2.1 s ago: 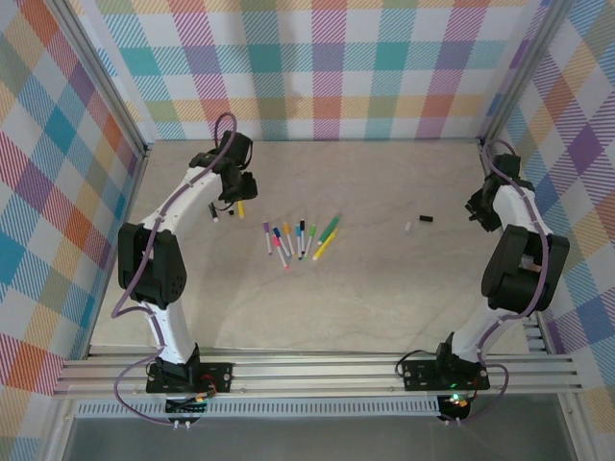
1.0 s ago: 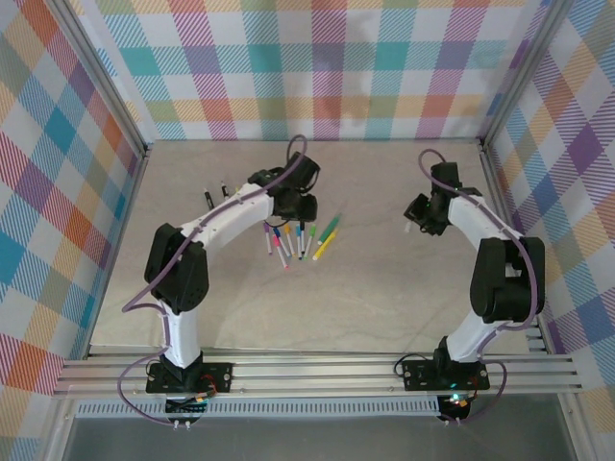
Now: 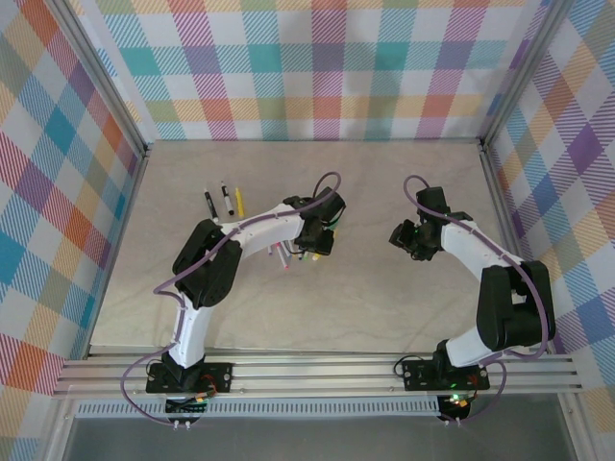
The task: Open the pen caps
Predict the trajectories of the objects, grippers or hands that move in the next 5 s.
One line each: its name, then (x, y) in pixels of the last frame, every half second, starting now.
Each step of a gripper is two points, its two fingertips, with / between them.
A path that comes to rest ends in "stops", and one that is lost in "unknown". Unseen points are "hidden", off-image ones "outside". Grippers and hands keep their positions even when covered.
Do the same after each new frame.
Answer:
yellow highlighter: (325, 245) (326, 244) (327, 244) hidden hidden hidden (351, 249) (351, 250) (352, 251) (352, 252) (350, 256)
clear cap of yellow highlighter: (335, 231) (335, 231) (335, 231) hidden hidden hidden (359, 233) (360, 234) (361, 236) stops
robot's left gripper: (314, 247)/(324, 250) (312, 255)/(322, 257) (313, 255)/(322, 257) (316, 255)/(320, 256) (317, 256)/(320, 257) (341, 267)/(343, 267) (345, 267)/(346, 267) (346, 267)/(347, 268) stops
robot's right gripper: (394, 242)/(407, 250) (394, 242)/(407, 250) (391, 243)/(404, 250) (387, 243)/(400, 250) (383, 241)/(395, 248) (368, 232)/(379, 242) (364, 229)/(375, 239) (366, 224)/(376, 234) (361, 226)/(371, 236) (360, 235)/(361, 236) (355, 236)/(357, 237)

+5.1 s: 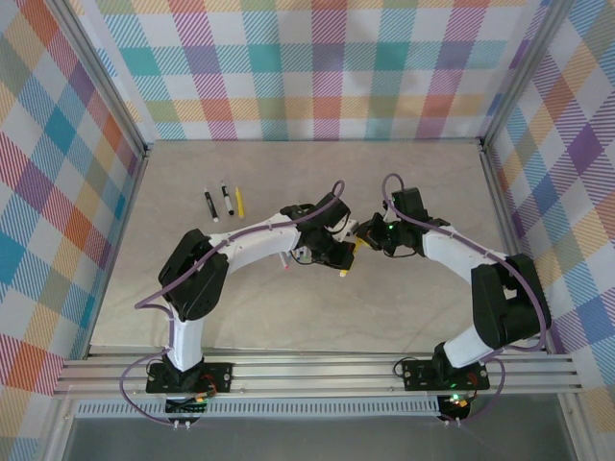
yellow highlighter: (350, 257) (322, 284) (276, 232) (260, 213) (251, 208) (249, 210) hidden hidden hidden hidden hidden
clear cap of yellow highlighter: (358, 240) hidden hidden hidden hidden (395, 229) (395, 229) hidden hidden hidden hidden
robot's left gripper: (349, 268)/(349, 268) (317, 294)/(319, 295) (260, 231)/(262, 231) (251, 218)/(252, 218) (248, 218)/(249, 217) (243, 217)/(252, 216) (253, 210)/(263, 208) (262, 224)/(271, 221) (264, 224)/(273, 221) (270, 224)/(279, 222) (292, 207)/(302, 205)
robot's right gripper: (356, 236)/(357, 237) (375, 183)/(377, 185) (388, 215)/(390, 216) (390, 221)/(398, 224) (383, 221)/(395, 225) (369, 219)/(388, 223) (328, 220)/(343, 221) (309, 221)/(319, 221) (311, 226)/(320, 226) (312, 227)/(321, 226) (325, 236)/(335, 236)

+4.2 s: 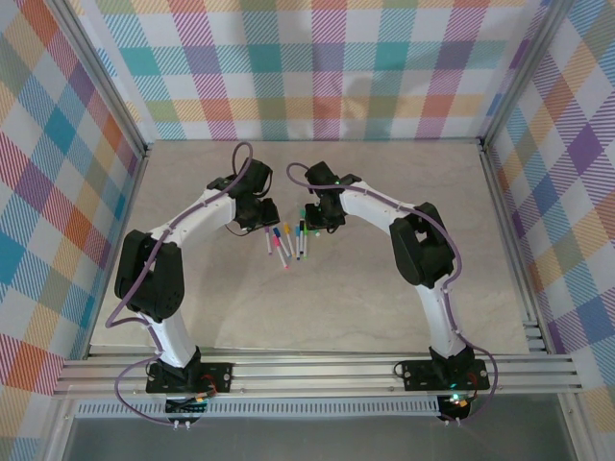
green highlighter: (309, 222) (309, 222) (309, 222) (309, 222) (311, 221) (313, 221) (319, 229) (324, 233) (324, 235) (329, 243) (338, 255)
clear cap of green highlighter: (301, 208) hidden hidden hidden hidden hidden hidden hidden hidden hidden (345, 237)
robot's left gripper: (265, 224)/(274, 221) (281, 219)/(290, 217) (296, 209)/(306, 206) (309, 220)/(319, 218) (313, 228)/(323, 226) (314, 230)/(320, 230) (317, 232)/(319, 232) (320, 245)/(328, 246) (323, 245)/(324, 246) (325, 266)/(327, 266) (334, 268)/(336, 269)
robot's right gripper: (311, 227)/(320, 226) (314, 232)/(323, 231) (330, 229)/(340, 229) (348, 229)/(358, 230) (353, 230)/(363, 232) (353, 230)/(362, 232) (354, 231)/(363, 233) (354, 231)/(363, 233) (356, 230)/(365, 232) (357, 228)/(368, 232) (347, 233)/(357, 240)

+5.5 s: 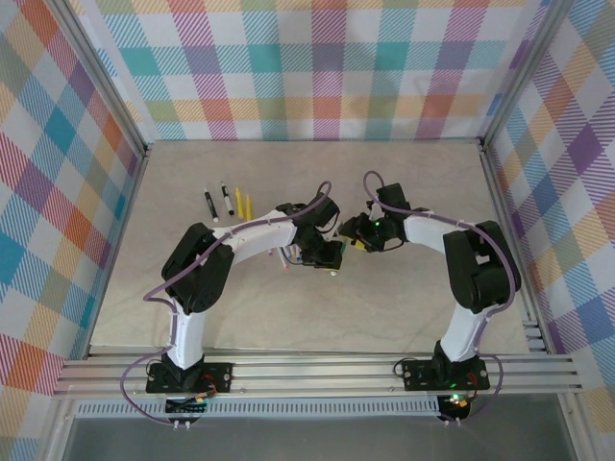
green highlighter: (339, 255) (338, 255) (337, 255) (318, 275) hidden hidden (199, 213) (200, 216) stops
robot's left gripper: (336, 269)/(337, 269) (335, 269)/(337, 269) (335, 269)/(341, 270) (317, 296)/(319, 297) (252, 238)/(255, 238) (197, 232)/(200, 231) (204, 226)/(207, 225) (202, 227)/(210, 224) (212, 222)/(221, 219) (227, 210)/(238, 207) (261, 230)/(272, 228)
robot's right gripper: (343, 235)/(352, 242) (344, 238)/(345, 239) (343, 236)/(343, 236) (353, 213)/(353, 213) (370, 214)/(371, 214) (376, 219)/(376, 219) (378, 221)/(379, 221) (385, 223)/(387, 224) (385, 225)/(397, 228) (367, 227)/(385, 231) (351, 233)/(367, 235)

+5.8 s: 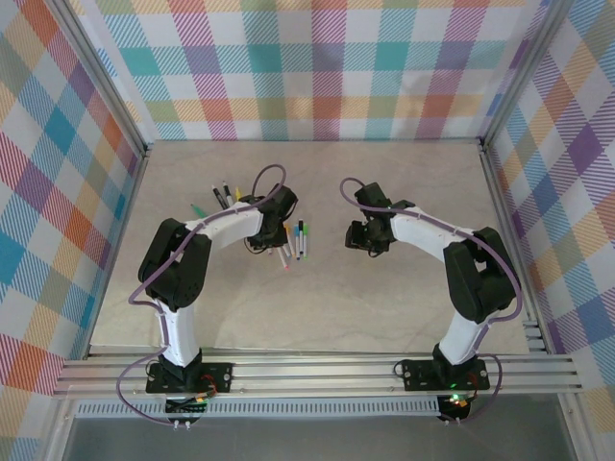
white marker with purple cap: (268, 237) (269, 233) (270, 228) (274, 218) (296, 231) (309, 240) (313, 238) (316, 237) (311, 237) (332, 213) (340, 197)
robot's left gripper: (263, 243)/(273, 242) (266, 245)/(274, 244) (268, 244)/(268, 244) (274, 226)/(274, 226) (295, 236)/(295, 236) (310, 248)/(310, 248) (317, 243)/(317, 243) (315, 249)/(322, 249) (318, 254)/(319, 254) (304, 250)/(306, 251) (286, 272)/(293, 273)
robot's right gripper: (351, 244)/(365, 246) (352, 245)/(366, 247) (352, 245)/(366, 248) (336, 238)/(349, 243) (319, 224)/(330, 233) (315, 219)/(324, 228) (318, 224)/(319, 224) (318, 225)/(319, 225) (321, 225)/(322, 225) (322, 221)/(322, 222) (351, 186)/(352, 186)

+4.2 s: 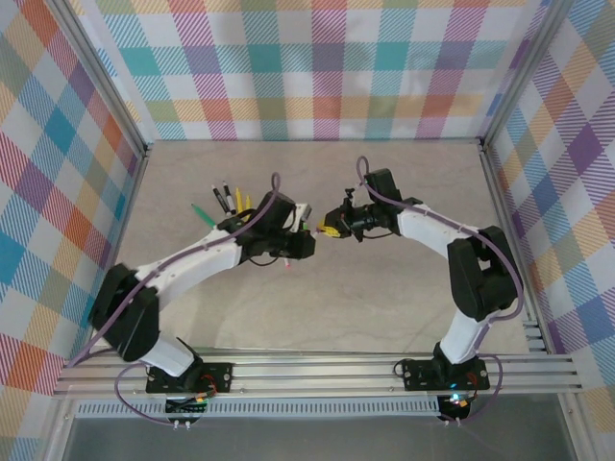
white marker with purple cap: (307, 237) (349, 197) (333, 206) (316, 230) stops
robot's left gripper: (312, 251)/(313, 251) (290, 287)/(291, 287) (293, 253)/(306, 255) (292, 245)/(305, 247) (268, 255)/(279, 254) (271, 259)/(282, 258) (275, 260)/(285, 259) (276, 256)/(287, 255) (279, 259)/(290, 258) (274, 261)/(283, 261) (279, 255)/(291, 253)
robot's right gripper: (324, 226)/(324, 226) (358, 189)/(358, 190) (337, 195)/(338, 196) (327, 215)/(327, 215) (331, 230)/(336, 232) stops

